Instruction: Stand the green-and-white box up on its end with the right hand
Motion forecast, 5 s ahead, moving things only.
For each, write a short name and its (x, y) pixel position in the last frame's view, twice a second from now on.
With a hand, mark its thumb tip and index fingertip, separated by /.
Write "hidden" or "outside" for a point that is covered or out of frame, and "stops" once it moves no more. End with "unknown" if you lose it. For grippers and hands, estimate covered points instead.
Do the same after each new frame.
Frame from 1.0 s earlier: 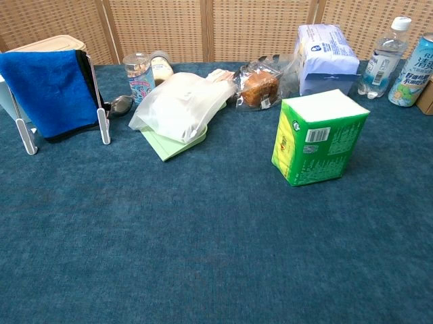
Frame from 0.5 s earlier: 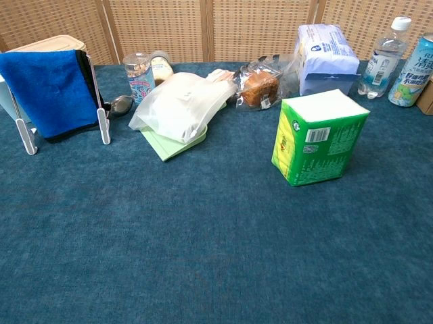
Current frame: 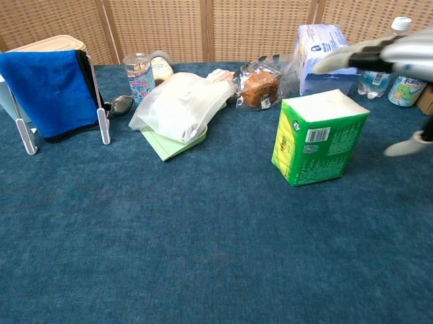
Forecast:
green-and-white tissue box: (318, 137) (318, 137) (316, 137) (309, 133) (327, 138) (348, 155) (348, 163) (348, 163) (347, 163) (343, 164) (335, 160)
five-fingered robot hand: (386, 153)/(315, 70) (337, 151)/(265, 85) (304, 136)/(271, 110) (307, 114)/(296, 99) (342, 112)/(337, 99) (379, 134)/(367, 115) (402, 152)/(353, 99) (382, 163)/(317, 112) (361, 176)/(287, 128) (338, 175)/(300, 156) (326, 161)/(308, 151)

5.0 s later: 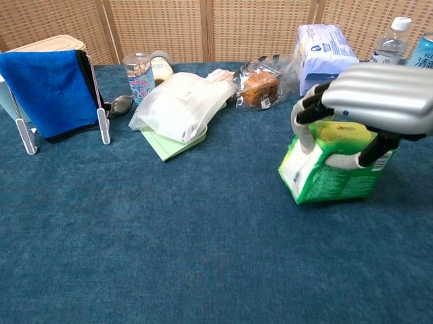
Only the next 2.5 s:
green-and-white tissue box: (335, 160) (289, 154) (318, 158) (336, 161) (351, 167) (351, 167)
five-fingered robot hand: (326, 161)/(308, 151) (310, 117)/(305, 103) (340, 119)/(343, 109) (383, 127)/(342, 87) (398, 133)/(357, 52) outside

